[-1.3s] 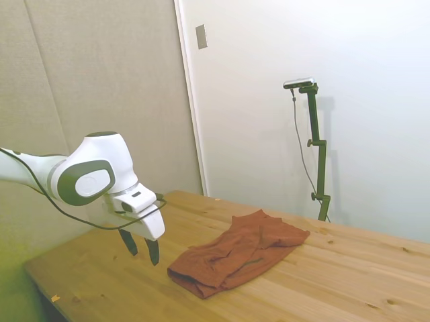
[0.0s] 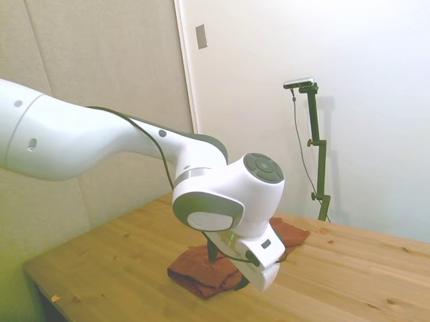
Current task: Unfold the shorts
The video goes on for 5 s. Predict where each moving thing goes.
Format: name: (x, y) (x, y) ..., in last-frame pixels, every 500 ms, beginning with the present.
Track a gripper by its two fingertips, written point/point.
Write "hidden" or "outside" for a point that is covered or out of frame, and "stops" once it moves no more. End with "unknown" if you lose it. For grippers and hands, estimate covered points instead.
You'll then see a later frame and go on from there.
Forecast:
rust-red shorts: (236, 254) (236, 254) (236, 254) (236, 254) (236, 254) (235, 254) (233, 254) (226, 252) (219, 251) stops
gripper: (237, 287)/(214, 262) (230, 290)/(210, 263) (226, 288)/(207, 262) (222, 286)/(207, 267) (220, 285)/(212, 275) (218, 280)/(218, 279) (199, 240)/(199, 240) (170, 225)/(170, 225) (151, 225)/(151, 225) (143, 221)/(139, 219) (215, 227)/(202, 221)

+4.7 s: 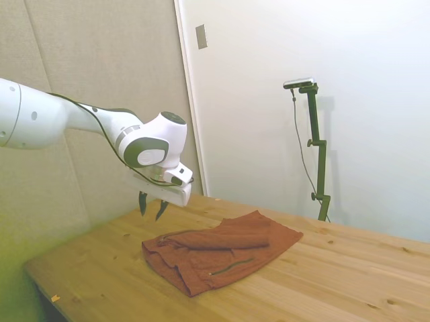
gripper: (156, 218)/(148, 215) (252, 227)/(233, 218) (276, 248)/(259, 233) (268, 247)/(253, 232) (266, 243)/(255, 232) (263, 240)/(258, 235) (243, 203)/(243, 203) (224, 191)/(224, 191) (207, 188)/(207, 188) (209, 180)/(204, 178) (196, 180)/(181, 178)

